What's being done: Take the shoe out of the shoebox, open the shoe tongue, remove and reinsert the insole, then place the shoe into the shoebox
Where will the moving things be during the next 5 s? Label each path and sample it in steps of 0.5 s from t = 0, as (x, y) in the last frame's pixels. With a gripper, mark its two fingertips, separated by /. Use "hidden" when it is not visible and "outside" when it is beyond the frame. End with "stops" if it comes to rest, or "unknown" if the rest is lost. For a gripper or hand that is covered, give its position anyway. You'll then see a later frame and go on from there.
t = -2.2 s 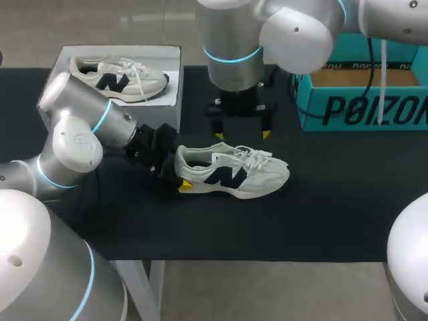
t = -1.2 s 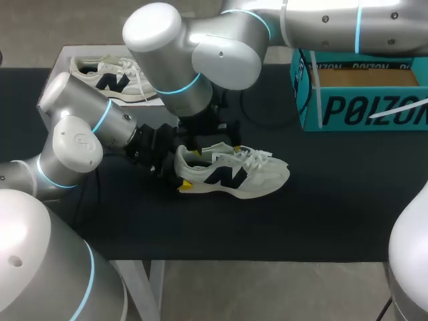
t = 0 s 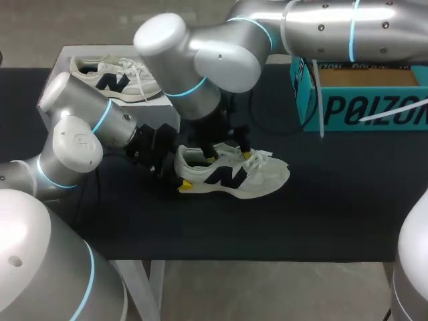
robot's right gripper: (218, 162)/(245, 158) (234, 154)/(239, 153) (263, 148)/(264, 148) (283, 163)/(284, 163) (258, 149)/(281, 147) (226, 139)/(259, 126) (219, 144)/(240, 123) (213, 142)/(215, 136) (215, 148)/(215, 148) (221, 154)/(221, 154) (223, 165)/(223, 165)

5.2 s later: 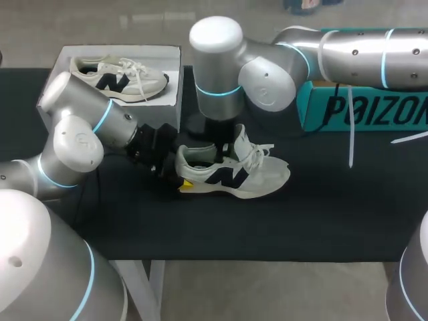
robot's right gripper: (225, 164)/(225, 164) (226, 167)/(226, 166) (226, 176)/(228, 168) (226, 181)/(228, 172) (230, 175)/(230, 175) (228, 158)/(228, 158) (226, 158)/(226, 158) (222, 162)/(222, 162) stops

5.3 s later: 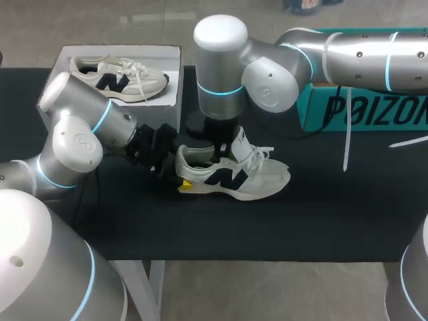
black insole with white logo: (231, 176) (231, 176) (231, 176) (231, 176) (231, 177) (231, 177) (232, 173) (233, 164) (226, 150) (214, 139) (211, 128)
robot's right gripper: (222, 164)/(222, 164) (222, 169)/(222, 169) (220, 173)/(221, 167) (219, 176)/(220, 169) (220, 180)/(221, 173) (218, 178)/(218, 177) (223, 171)/(224, 171) (230, 152)/(230, 151) (220, 138)/(221, 137) (207, 122)/(208, 122) (207, 121)/(207, 120)

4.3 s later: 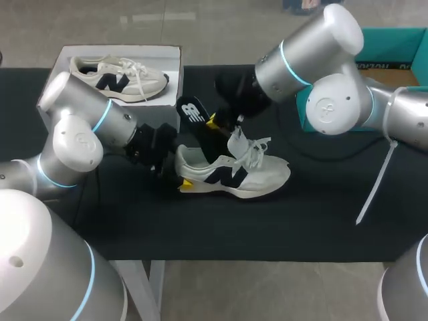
black insole with white logo: (215, 141) (213, 135) (210, 110) (214, 85) (222, 80) (228, 82) (239, 83) (248, 97) (257, 119) (261, 129) (261, 129)
robot's right gripper: (210, 127)/(210, 127) (208, 122)/(208, 121) (209, 100)/(209, 99) (209, 65)/(209, 64) (217, 63)/(217, 63) (223, 64)/(223, 63) (242, 61)/(242, 60) (257, 74)/(258, 74) (264, 103)/(264, 102) (267, 108)/(268, 108) (267, 108)/(268, 108)

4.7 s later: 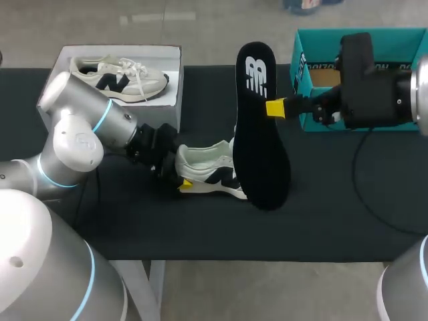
white sneaker with black logo: (233, 171) (234, 170) (234, 171) (233, 171) (233, 171) (233, 171) (233, 171) (233, 171) (236, 167) (239, 160) (235, 155)
robot's left gripper: (193, 166)/(191, 186) (193, 164)/(192, 187) (193, 158)/(193, 183) (194, 148)/(193, 175) (196, 142)/(195, 170) (202, 132)/(203, 159) (210, 129)/(212, 155) (225, 142)/(224, 162) (225, 155)/(225, 158) (235, 147)/(235, 147) (235, 145)/(235, 145)

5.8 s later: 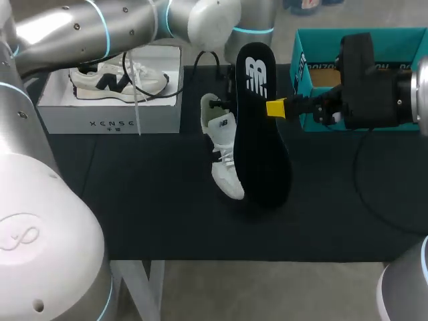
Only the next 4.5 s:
white sneaker with black logo: (227, 146) (235, 150) stops
black insole with white logo: (261, 129) (261, 129) (261, 129) (261, 129) (261, 129) (264, 126) (271, 106) (273, 80) (277, 54) (283, 36)
robot's left gripper: (235, 138)/(235, 138) (245, 144)/(244, 144) (245, 145)/(245, 144) (266, 140)/(249, 137) (269, 94)/(239, 97) (266, 62)/(232, 68) (257, 49)/(224, 62) (256, 49)/(225, 65) (256, 21)/(228, 44) (250, 16)/(227, 41)
robot's right gripper: (267, 108)/(268, 108) (267, 108)/(268, 108) (267, 108)/(268, 108) (267, 108)/(268, 108) (268, 108)/(268, 108) (268, 108)/(268, 108) (291, 77)/(291, 77) (281, 60)/(281, 61) (293, 33)/(293, 34) (297, 14)/(297, 14)

